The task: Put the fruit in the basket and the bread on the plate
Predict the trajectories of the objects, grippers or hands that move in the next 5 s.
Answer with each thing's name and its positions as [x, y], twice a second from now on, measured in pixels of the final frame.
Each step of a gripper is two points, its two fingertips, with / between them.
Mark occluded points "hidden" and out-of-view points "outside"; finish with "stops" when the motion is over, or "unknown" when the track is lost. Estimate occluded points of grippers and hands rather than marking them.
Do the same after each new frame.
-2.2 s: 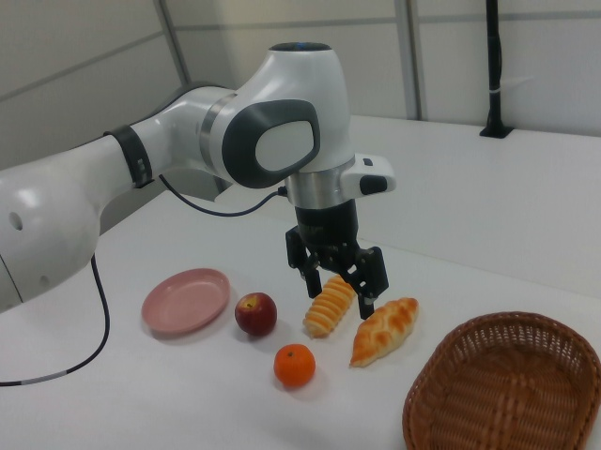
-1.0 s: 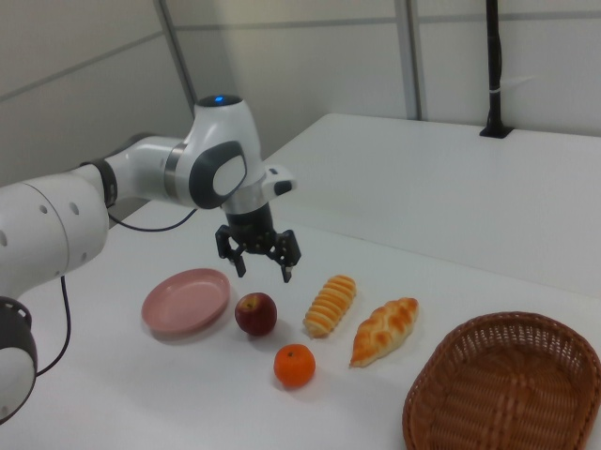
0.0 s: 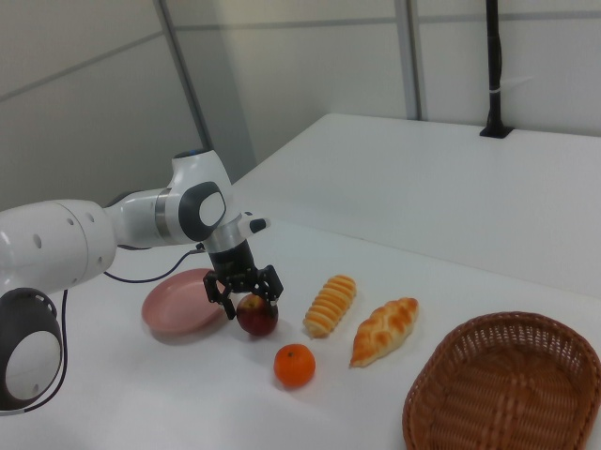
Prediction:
red apple: [257, 314] [261, 309] [265, 305] [332, 337] [417, 379] [501, 420] [519, 429] stops
gripper: [274, 315]/[236, 317] [273, 317]/[241, 319] [275, 314]/[243, 317] [317, 287]/[284, 285] [446, 321]/[409, 308] [529, 436]/[485, 413] outside/[482, 438] [522, 405]/[468, 385] [405, 305]/[361, 299] [388, 325]/[347, 319] [391, 340]/[365, 337]

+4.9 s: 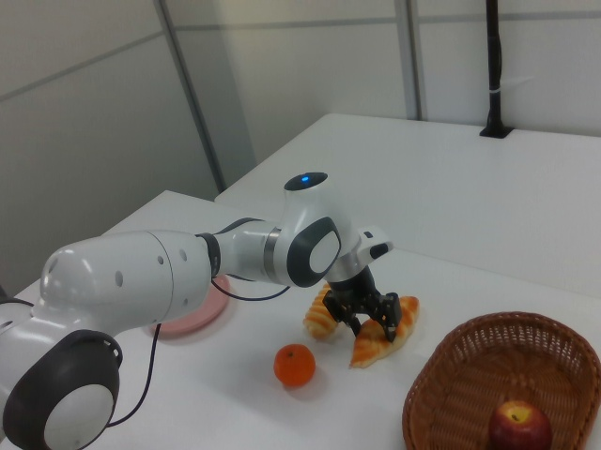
pointed golden bread: [384, 331] [386, 331] [320, 311] [237, 286] [195, 287] [185, 305] [185, 305] [185, 305] [185, 305] [185, 305] hidden
orange: [294, 366] [294, 366] [294, 366] [294, 366] [294, 366] [294, 366] [294, 366] [295, 366] [301, 368] [319, 352] [409, 371]
gripper: [393, 339]/[361, 336] [385, 338]/[376, 337] [353, 285]/[345, 284] [239, 265]/[232, 264] [175, 300]/[168, 300] [203, 279]/[178, 279] [279, 296]/[246, 294] [313, 349]/[278, 353] [325, 371]/[287, 377] [337, 363]/[304, 366] [464, 340]/[427, 327]

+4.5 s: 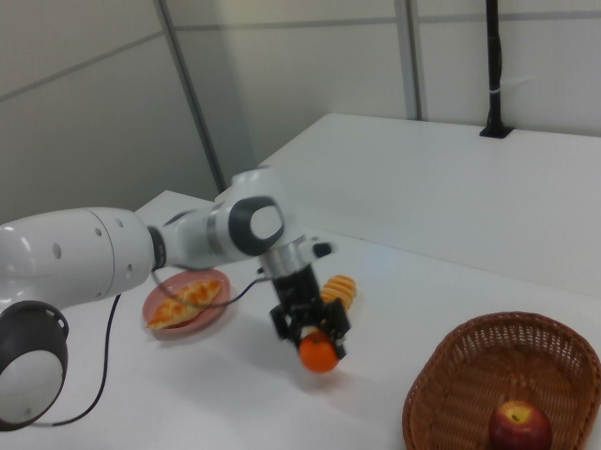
red apple: [519, 429] [529, 434] [537, 438] stops
orange: [320, 351] [415, 372] [489, 389] [484, 390] stops
striped bread roll: [330, 306] [330, 306] [330, 306] [330, 306] [330, 306] [330, 306] [324, 298] [315, 286] [306, 273] [275, 275] [231, 285]
gripper: [341, 360]/[308, 362] [474, 343]/[436, 329] [518, 406]/[475, 389] [518, 385]/[470, 366] [417, 303]/[376, 292] [345, 294]/[309, 290] [337, 308]/[312, 306] [329, 308]/[323, 308] [323, 288]/[318, 287] [237, 274]/[231, 274] [174, 290]/[169, 290]

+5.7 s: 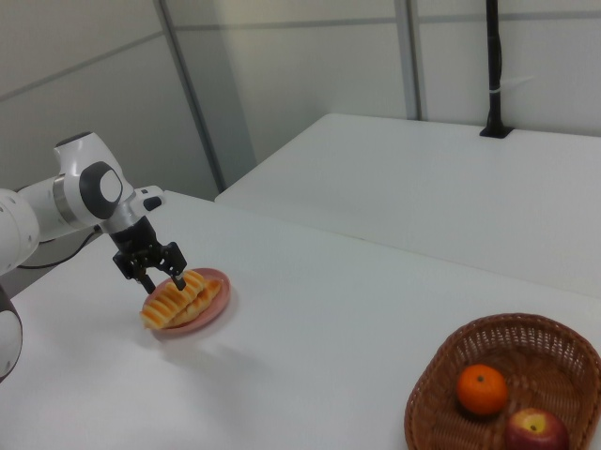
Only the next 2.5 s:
gripper: [183, 287]/[156, 290] [198, 262]/[165, 265] [264, 246]/[229, 237] [342, 296]/[303, 275] [359, 306]/[317, 282] [358, 308]/[315, 284]

